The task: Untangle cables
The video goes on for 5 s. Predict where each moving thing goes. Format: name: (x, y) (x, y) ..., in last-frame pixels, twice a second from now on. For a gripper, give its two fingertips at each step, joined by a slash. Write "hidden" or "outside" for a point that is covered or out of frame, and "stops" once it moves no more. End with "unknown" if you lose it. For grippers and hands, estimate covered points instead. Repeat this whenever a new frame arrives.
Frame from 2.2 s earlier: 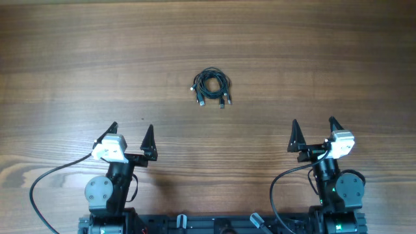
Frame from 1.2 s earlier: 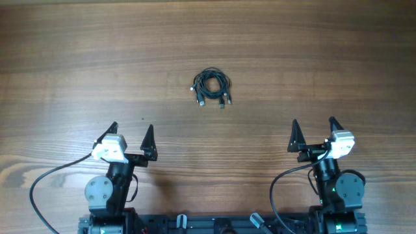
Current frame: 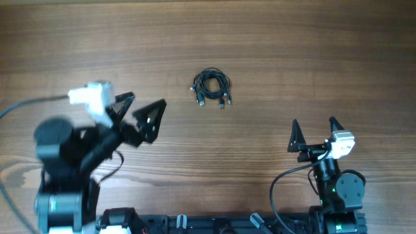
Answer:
robot's left gripper: (134, 94)/(163, 101) (152, 85)/(176, 74) (159, 91)/(186, 81) (160, 96)/(187, 86) (140, 97)/(167, 80) stops
robot's right gripper: (295, 121)/(330, 118) (295, 121)/(330, 118) (285, 124)/(308, 120) (299, 116)/(307, 114) (233, 65)/(256, 77) (207, 88)/(219, 94) (216, 84)/(225, 89) (217, 85)/(222, 88) (208, 86)/(220, 92) (206, 88)/(216, 95) (212, 88)/(214, 89)

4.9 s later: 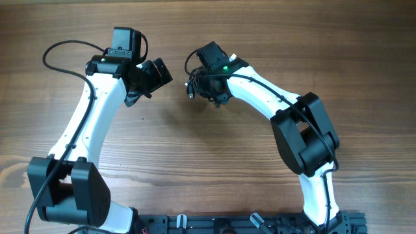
thick black cable: (207, 83) (204, 74) (208, 84) (211, 93) (228, 82) (248, 75) (242, 94) (211, 119) (208, 118) (208, 111) (243, 109)
long black cable: (206, 82) (202, 75) (197, 85) (192, 94) (190, 83) (178, 73) (161, 73) (168, 76) (176, 79) (177, 80) (163, 83)
thin black cable: (207, 83) (203, 76) (204, 89) (205, 101) (208, 94) (216, 90) (210, 103) (193, 117) (196, 125) (196, 124) (210, 130)
robot's left gripper: (140, 94)/(167, 78) (164, 92)/(188, 79) (187, 88)/(187, 88) (161, 97)/(161, 97) (159, 95)/(159, 95) (124, 37)/(124, 37) (83, 59)/(83, 59) outside outside outside (83, 28)/(83, 28)
robot's right gripper: (209, 88)/(216, 93) (204, 69)/(205, 69) (192, 74)/(192, 74) (233, 81)/(233, 81) (249, 81)/(249, 81) (330, 72)/(330, 72) (320, 55)/(329, 62) (248, 72)/(267, 75) (195, 94)/(218, 88) (193, 85)/(194, 85) (340, 61)/(340, 61)

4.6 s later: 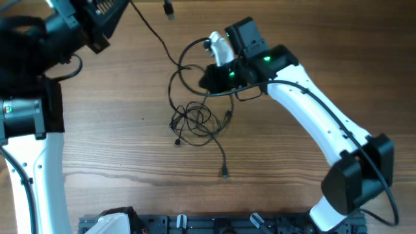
thick black cable: (208, 109) (252, 109) (296, 109) (313, 107) (312, 104) (311, 100) stops
long black cable: (177, 81) (160, 84) (143, 87) (145, 85) (160, 80) (175, 75) (186, 79) (193, 90) (199, 99) (201, 98) (200, 94)
thin black cable: (196, 124) (214, 131) (231, 139) (230, 139) (217, 135) (204, 130) (198, 129) stops
robot's left gripper: outside (52, 6)/(52, 6) outside outside outside outside outside (98, 66)/(121, 39) (163, 70)/(190, 84) (186, 80)/(195, 88) (190, 84)/(190, 84)
robot's right gripper: (203, 83)/(203, 83) (370, 70)/(371, 70) (405, 81)/(405, 81) (398, 82)/(398, 82) (297, 68)/(322, 76) (169, 77)/(189, 59) (165, 71)/(166, 71) (185, 50)/(185, 50) (177, 31)/(177, 31) stops

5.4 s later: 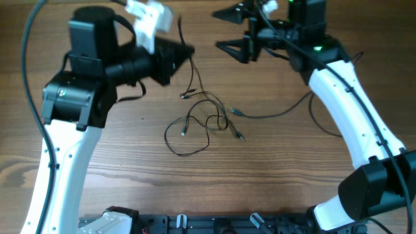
long black cable: (199, 84) (176, 43) (167, 40) (130, 34) (129, 14) (77, 32) (69, 34) (68, 34) (69, 33) (70, 32) (70, 30)
thin black cable: (198, 129) (189, 97) (211, 127) stops
robot's left gripper: (191, 46)/(191, 46) outside outside outside outside outside/(12, 32) (36, 85)/(57, 69) (60, 84)/(70, 80) (74, 34)/(74, 34) (88, 53)/(89, 33) (70, 62)/(89, 52)
robot's right gripper: (217, 18)/(220, 45) (212, 67)/(228, 75) (207, 91)/(237, 97) (236, 85)/(268, 95) (239, 92)/(270, 102) (239, 93)/(271, 103) (238, 96)/(269, 106) stops

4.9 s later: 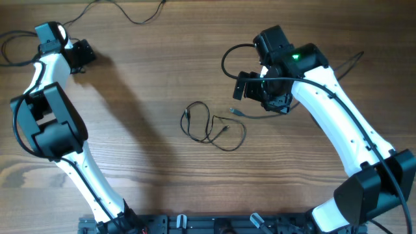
long black cable: (70, 30) (72, 30) (80, 32) (89, 34) (96, 34) (99, 35) (100, 34) (93, 26) (89, 27) stops
robot's left gripper: (73, 63)/(92, 52) (54, 70)/(79, 60) (66, 71)/(78, 67) (110, 55)/(115, 52) (104, 44)/(116, 31) (63, 88)/(63, 88) (74, 89)/(74, 89) (49, 61)/(49, 60) (81, 71)/(86, 45) (188, 105)/(208, 103) (207, 120)/(229, 128)
robot's right gripper: (236, 97)/(268, 107) (236, 96)/(267, 106) (236, 97)/(268, 107) (236, 97)/(268, 108) (239, 104)/(271, 113) (237, 101)/(269, 110) (236, 97)/(268, 107) (237, 105)/(269, 114) (237, 100)/(269, 110) (273, 91)/(304, 105) (310, 88)/(341, 107)

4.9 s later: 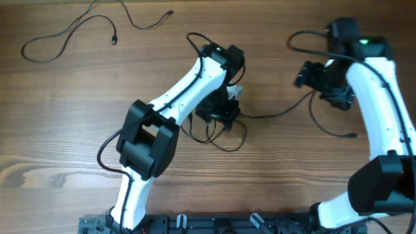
thin black cable: (211, 127) (217, 100) (198, 54) (132, 38) (60, 81) (48, 81) (56, 73) (66, 80) (70, 86) stops
robot's left gripper: (212, 123)/(229, 130) (217, 126)/(217, 127) outside outside outside (14, 27)/(15, 27) (41, 44)/(41, 44) (60, 54)/(74, 37) (26, 77)/(46, 49) (100, 86)/(112, 71) (102, 73)/(108, 65)
robot's right gripper: (300, 87)/(331, 103) (316, 79)/(347, 96) (321, 45)/(350, 63) stops

